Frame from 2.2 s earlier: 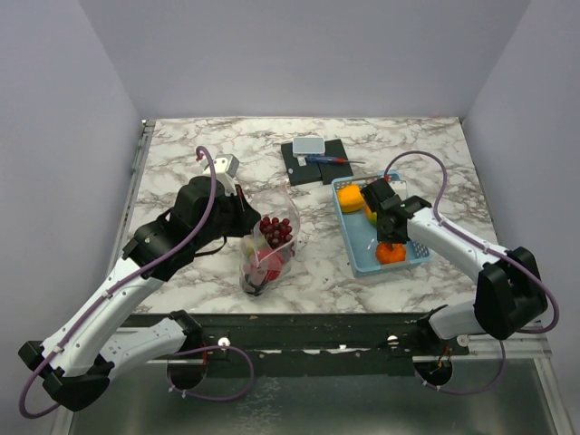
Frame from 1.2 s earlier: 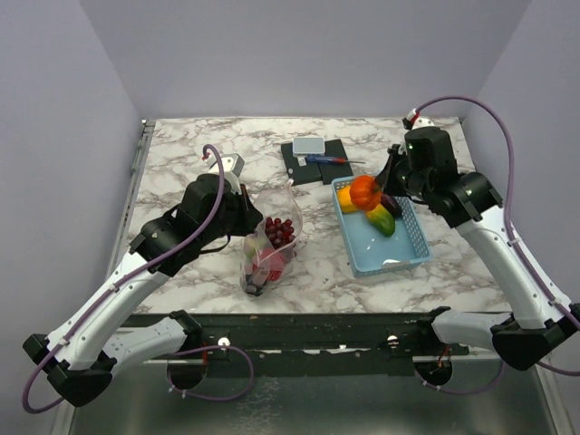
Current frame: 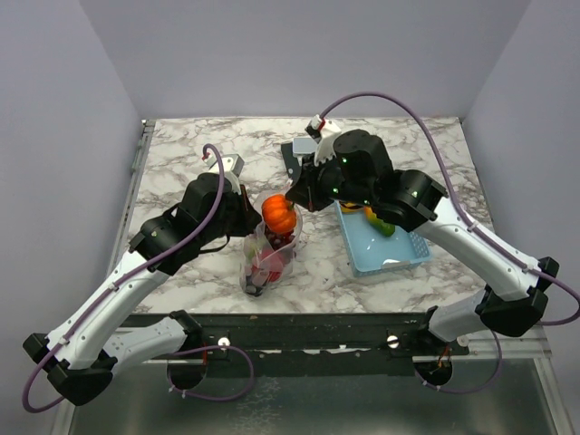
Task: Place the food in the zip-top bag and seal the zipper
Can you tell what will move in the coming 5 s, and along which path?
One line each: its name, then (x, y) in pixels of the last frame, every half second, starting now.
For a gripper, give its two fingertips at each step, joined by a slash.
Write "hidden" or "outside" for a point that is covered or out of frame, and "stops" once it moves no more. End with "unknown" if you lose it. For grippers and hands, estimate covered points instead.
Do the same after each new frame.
small orange pumpkin: (279, 213) (276, 230) (279, 232) (281, 233) (279, 232) (292, 221) (270, 235) (271, 227) (273, 235) stops
clear zip-top bag: (270, 241) (269, 247) (269, 248) (269, 248) (273, 242) (295, 230) (284, 246) (282, 236) (282, 244) stops
bunch of dark red grapes: (279, 233) (281, 235) (281, 236) (281, 236) (282, 235) (312, 237) (293, 235) (292, 226) (292, 232) (294, 227) (294, 227)
round red fruit: (270, 264) (270, 266) (270, 266) (270, 266) (272, 266) (295, 254) (280, 267) (282, 259) (290, 260) stops
robot's left gripper: (261, 217)/(261, 217) (261, 216)/(261, 216) (261, 216)/(261, 216) (261, 216)/(261, 216) (261, 216)/(261, 216) (257, 219)/(257, 219) (257, 239)/(257, 239) (250, 214)/(250, 214) (253, 225)/(253, 225) (253, 232)/(253, 232) (254, 231)/(254, 231)
robot's right gripper: (287, 195)/(287, 195) (277, 208)/(293, 200) (285, 203)/(302, 196) (291, 216)/(303, 211) (299, 208)/(299, 208) (304, 194)/(304, 194) (319, 228)/(319, 228) (316, 198)/(316, 198) (310, 205)/(310, 205) (314, 212)/(314, 212) (312, 213)/(316, 211)

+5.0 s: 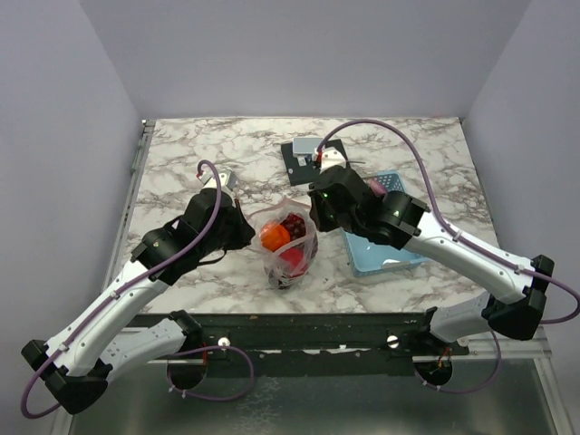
yellow bell pepper: hidden hidden (351, 198) (351, 198) (351, 198) (351, 198) (351, 198) (351, 198) (355, 193) (360, 188) (366, 183)
robot's right gripper: (312, 213)/(315, 212) (324, 191)/(341, 186) (355, 172)/(378, 169) (357, 178)/(390, 178) (352, 184)/(382, 185) (346, 193)/(374, 193) (342, 194)/(369, 194) (350, 191)/(358, 191) (356, 192)/(357, 192) (364, 187)/(365, 187) (373, 177)/(374, 177)

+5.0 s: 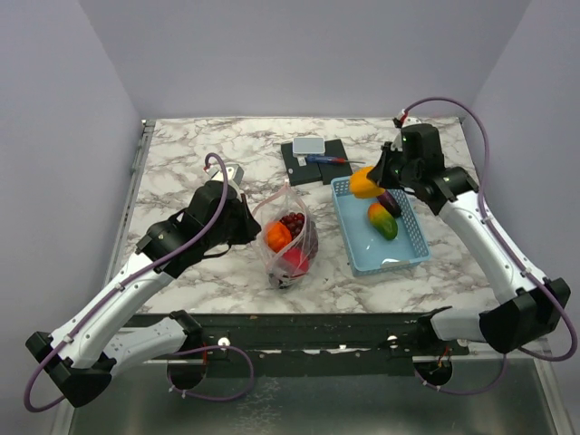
yellow bell pepper: (366, 182) (340, 167) (308, 183) (293, 206) (290, 223) (291, 230) stops
robot's right gripper: (373, 176)/(374, 176) (355, 155)/(355, 155) (321, 168)/(321, 168) (294, 200)/(295, 199) (290, 216)/(291, 215) (286, 234)/(288, 232) (279, 237)/(296, 216) (308, 198)/(333, 182) (353, 184)/(381, 178) (371, 203)/(399, 200) (371, 219)/(402, 219)

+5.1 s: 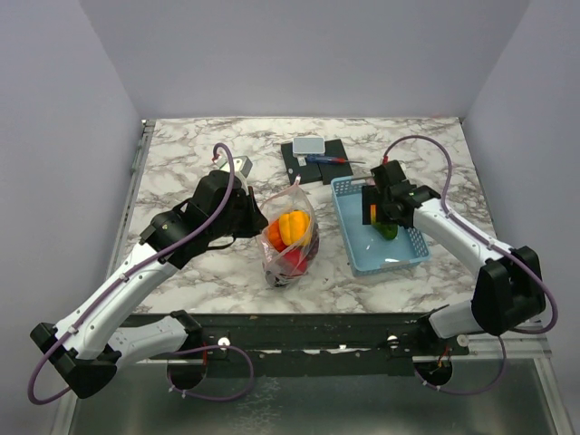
green and orange mango: (382, 221) (382, 221) (382, 222) (383, 222) (384, 223) (384, 221) (383, 222) (380, 215) (356, 190) (327, 181) (292, 190)
robot's right gripper: (370, 219)/(401, 218) (370, 217)/(399, 218) (373, 218)/(393, 218) (382, 213)/(382, 213) (371, 212)/(397, 213) (369, 216)/(399, 217) (371, 221)/(397, 221) (373, 214)/(393, 215) (357, 187)/(376, 187) (309, 190)/(325, 182) (281, 203)/(294, 189)

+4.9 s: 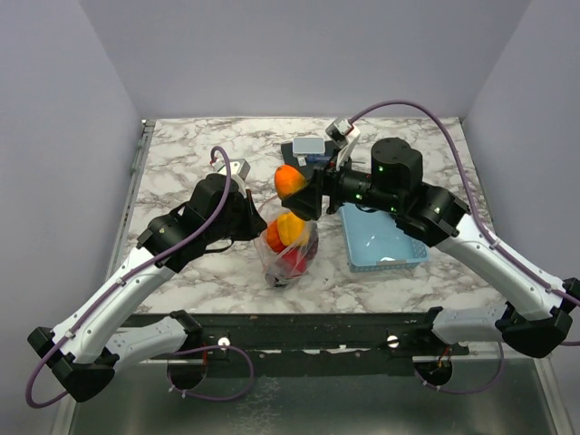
green and orange mango: (295, 188) (290, 201) (288, 213) (286, 226) (286, 233) (285, 239) stops
robot's right gripper: (285, 201)/(298, 188) (270, 213)/(284, 199) (275, 230)/(288, 215) (280, 238)/(296, 218) (286, 221)/(307, 199) (328, 187)/(357, 177) (366, 194)/(394, 191) (376, 200)/(402, 201) stops

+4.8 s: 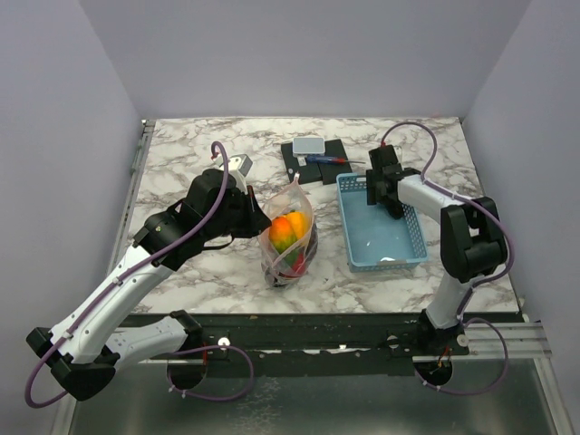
purple eggplant: (390, 199) (389, 200) (386, 202) (382, 207) (376, 214) (366, 222) (358, 226) (375, 222) (380, 231) (373, 237) (367, 243)
light blue plastic basket: (382, 221) (380, 220) (379, 221) (378, 225) (377, 234) (375, 244) (371, 248) (376, 243) stops
robot's right gripper: (378, 201)/(403, 200) (383, 200)/(399, 200) (383, 200)/(396, 199) (377, 206)/(389, 206) (373, 210)/(385, 211) (364, 225)/(375, 226) (351, 226)/(361, 228) (374, 219)/(387, 219) (383, 233)/(394, 229) (369, 236)/(382, 232) (361, 245)/(374, 242)

